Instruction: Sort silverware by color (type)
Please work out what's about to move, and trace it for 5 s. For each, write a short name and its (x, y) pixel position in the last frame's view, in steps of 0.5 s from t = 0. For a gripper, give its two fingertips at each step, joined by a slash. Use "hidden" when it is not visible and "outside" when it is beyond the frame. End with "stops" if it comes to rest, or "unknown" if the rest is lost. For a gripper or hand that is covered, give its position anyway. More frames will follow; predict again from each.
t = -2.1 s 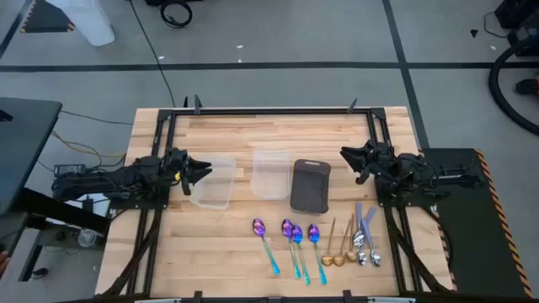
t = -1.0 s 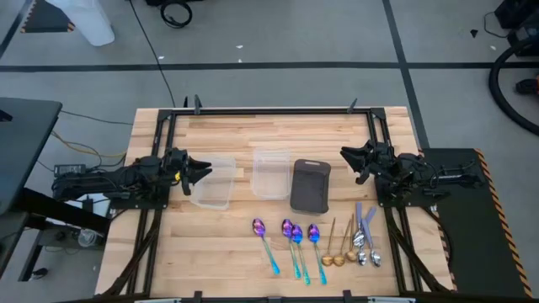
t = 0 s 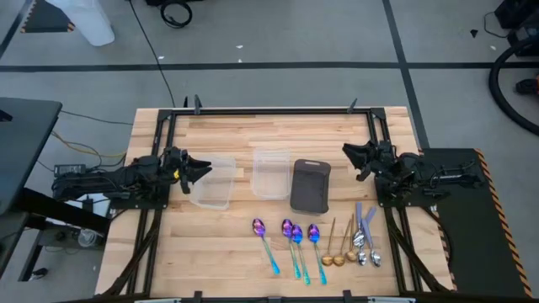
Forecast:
silver spoon with lavender handle: (370, 242) (370, 242) (370, 242) (370, 242) (370, 242) (370, 242) (370, 242) (370, 242) (371, 242) (359, 228) (342, 210)
robot's left gripper: (211, 163)/(212, 167) (201, 143)/(203, 149) (208, 137)/(211, 143) (222, 134)/(225, 140) (218, 124)/(222, 130) (214, 117)/(218, 123) (214, 116)/(218, 122) (213, 115)/(218, 122) (213, 115)/(217, 122) (213, 116)/(218, 122) (216, 119)/(220, 125)
robot's right gripper: (343, 146)/(345, 142) (353, 137)/(353, 134) (334, 144)/(336, 142) (318, 162)/(320, 159) (351, 182)/(354, 179) (357, 216)/(365, 213) (364, 237)/(373, 233) (367, 243)/(375, 240) (369, 240)/(373, 238) (369, 238)/(373, 237) (348, 211)/(351, 210)

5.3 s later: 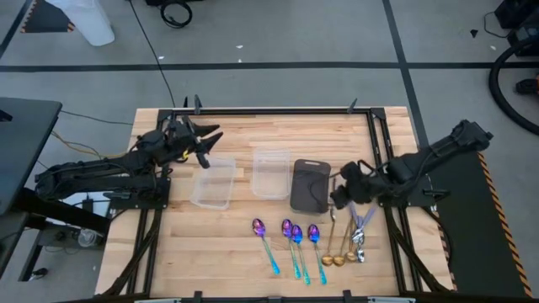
silver spoon with lavender handle: (333, 199) (314, 182) (309, 190) stops
silver spoon with lavender handle: (356, 223) (356, 223) (356, 223) (356, 223) (356, 223) (356, 223) (356, 223) (356, 223) (353, 217) (349, 211) (340, 200)
silver spoon with lavender handle: (364, 225) (364, 225) (364, 225) (364, 225) (364, 225) (364, 225) (364, 225) (364, 225) (360, 218) (355, 210) (348, 203)
robot's left gripper: (221, 127)/(224, 133) (225, 145)/(227, 151) (227, 154)/(228, 160) (226, 150)/(228, 156) (224, 138)/(227, 144) (224, 136)/(227, 143) (222, 131)/(225, 139) (221, 127)/(224, 135) (230, 132)/(233, 139) (234, 143)/(236, 149) (234, 142)/(236, 149)
robot's right gripper: (330, 194)/(332, 193) (310, 176)/(311, 175) (306, 186)/(308, 184) (306, 190)/(310, 186) (328, 181)/(333, 177) (345, 192)/(351, 189) (348, 206)/(359, 199) (349, 213)/(359, 208) (349, 211)/(355, 209) (341, 201)/(343, 200) (331, 188)/(333, 187)

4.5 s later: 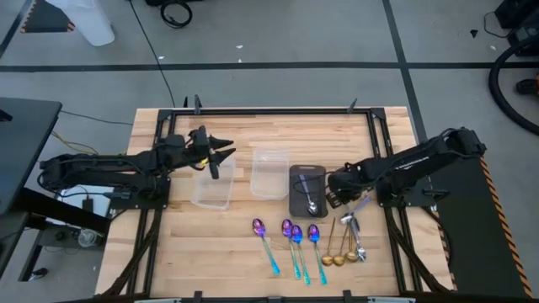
silver spoon with lavender handle: (349, 211) (340, 200) (335, 193) (332, 189) (326, 186) (316, 184) (307, 186) (304, 189) (302, 193) stops
silver spoon with lavender handle: (355, 210) (348, 203) (342, 195) hidden hidden (350, 197) stops
robot's left gripper: (234, 143)/(236, 149) (234, 142)/(236, 149) (233, 136)/(236, 143) (233, 135)/(236, 142) (233, 136)/(236, 143) (236, 146)/(237, 152) (236, 154)/(237, 161) (237, 156)/(238, 162) (237, 156)/(238, 162) (236, 146)/(238, 153) (235, 139)/(236, 147)
robot's right gripper: (341, 201)/(343, 200) (331, 188)/(333, 187) (327, 180)/(329, 179) (326, 176)/(328, 175) (324, 176)/(326, 175) (310, 172)/(311, 170) (299, 177)/(300, 175) (294, 182)/(296, 181) (295, 185)/(297, 184) (295, 187)/(299, 184) (302, 186)/(306, 183)

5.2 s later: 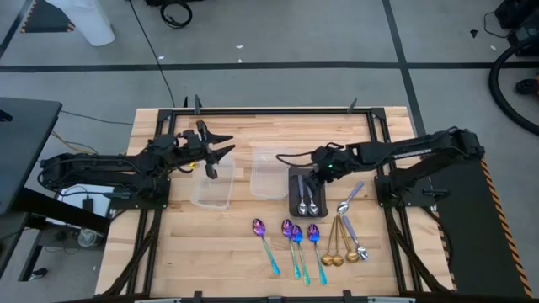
robot's left gripper: (233, 137)/(235, 145) (234, 137)/(236, 145) (236, 142)/(237, 150) (237, 185)/(236, 192) (243, 192)/(241, 200) (249, 201)/(247, 210) (262, 215)/(258, 223) (265, 227)/(261, 236) (270, 233)/(266, 241) (268, 239)/(263, 246) (270, 240)/(264, 245)
robot's right gripper: (305, 182)/(310, 179) (326, 187)/(332, 184) (333, 192)/(338, 189) (330, 181)/(335, 176) (324, 173)/(330, 168) (320, 163)/(326, 158) (304, 177)/(308, 170) (291, 196)/(289, 187) (294, 194)/(291, 187) (296, 183)/(296, 176) (296, 185)/(295, 178)

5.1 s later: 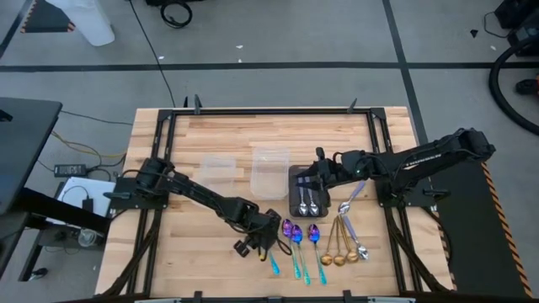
iridescent rainbow spoon: (266, 245) (266, 245) (266, 245) (266, 245) (262, 241) (258, 237) (254, 234) (249, 230) (239, 209) (230, 187) (224, 184)
robot's left gripper: (269, 240)/(264, 245) (266, 239)/(261, 245) (266, 240)/(261, 245) (264, 240)/(259, 245) (261, 241)/(260, 242) (252, 236)/(252, 236) (250, 235)/(249, 235) (249, 231)/(248, 231) (241, 208)/(241, 208) (230, 187)/(230, 188) (217, 178)/(218, 178)

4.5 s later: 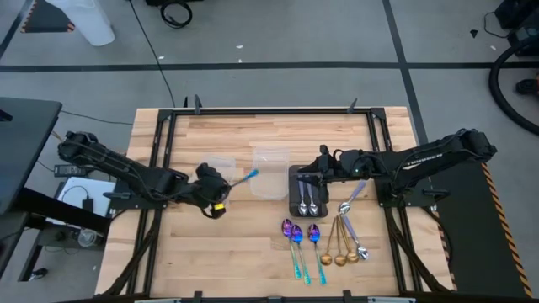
iridescent rainbow spoon: (230, 187) (224, 184) (218, 181) (212, 178) (212, 180) (212, 184) stops
robot's left gripper: (230, 187)/(230, 188) (217, 178)/(218, 178) (213, 177)/(213, 177) (214, 179)/(214, 179) (212, 181)/(213, 181) (209, 183)/(212, 185) (217, 177)/(221, 183) (241, 187)/(243, 194) (249, 186)/(250, 194) (251, 176)/(253, 184) (252, 175)/(253, 184)
robot's right gripper: (297, 178)/(298, 171) (297, 175)/(298, 168) (297, 173)/(298, 167) (297, 174)/(298, 167) (297, 174)/(298, 167) (297, 173)/(298, 166) (297, 173)/(298, 166) (296, 177)/(297, 171) (300, 191)/(300, 185) (312, 206)/(314, 201) (323, 222)/(324, 217)

